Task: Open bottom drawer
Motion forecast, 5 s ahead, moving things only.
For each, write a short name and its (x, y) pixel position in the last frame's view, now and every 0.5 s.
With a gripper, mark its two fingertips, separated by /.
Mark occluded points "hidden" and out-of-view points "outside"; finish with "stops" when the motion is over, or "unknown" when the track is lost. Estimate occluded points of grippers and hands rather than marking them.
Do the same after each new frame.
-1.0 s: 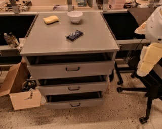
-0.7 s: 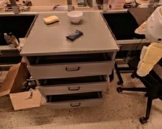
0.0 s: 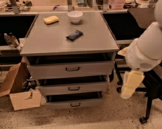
white gripper with yellow fingers: (118, 53)/(125, 98) (103, 72)/(109, 114) (96, 85)/(103, 123) (89, 88)/(95, 122) (82, 92)/(88, 122) (80, 93)/(85, 121) (78, 95)/(82, 120) (77, 96)/(81, 119) (80, 96)/(82, 119) (87, 97)/(87, 118) (91, 98)/(90, 117)

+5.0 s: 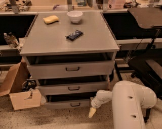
grey drawer with black handle: (75, 101) (75, 101) (75, 101) (75, 103) (75, 104) (75, 104) (75, 104) (75, 105) (75, 105) (75, 106) (75, 109)
white gripper with yellow fingers: (91, 98)/(90, 117) (91, 96)/(90, 115) (90, 95)/(89, 112) (89, 101)/(88, 110) (89, 102)/(88, 110) (89, 102)/(88, 110) (89, 102)/(88, 110) (88, 103)/(88, 114) (88, 100)/(89, 118) (85, 104)/(88, 123) (83, 112)/(86, 125)

